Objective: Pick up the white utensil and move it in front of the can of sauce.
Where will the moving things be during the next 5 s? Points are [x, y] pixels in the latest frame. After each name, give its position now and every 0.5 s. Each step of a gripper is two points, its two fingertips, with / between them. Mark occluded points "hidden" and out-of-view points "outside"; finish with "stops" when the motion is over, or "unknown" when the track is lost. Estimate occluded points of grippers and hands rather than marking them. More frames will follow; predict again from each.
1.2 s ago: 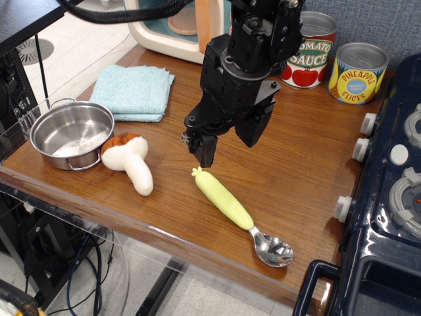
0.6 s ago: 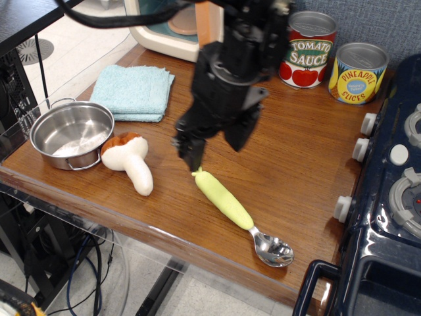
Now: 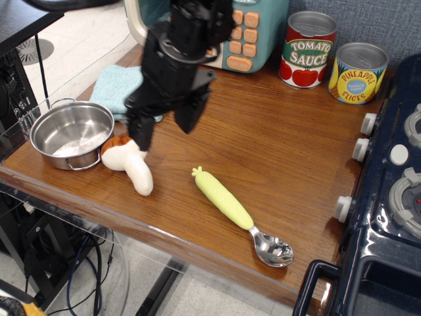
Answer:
white and brown plush mushroom: [129, 160] [129, 160] [127, 160] [122, 159] [147, 146] [210, 116] [270, 99] [315, 102] [318, 109] [318, 112] [318, 115]
black robot gripper: [143, 149]/[186, 131] [120, 160]/[165, 147] [115, 178]/[153, 167] [120, 181]/[144, 173] [147, 169]/[168, 160] [210, 138]/[231, 129] [269, 120]/[290, 112] [314, 124]/[335, 117] [313, 131]/[338, 123] [306, 136]/[340, 128] [299, 142]/[343, 133]

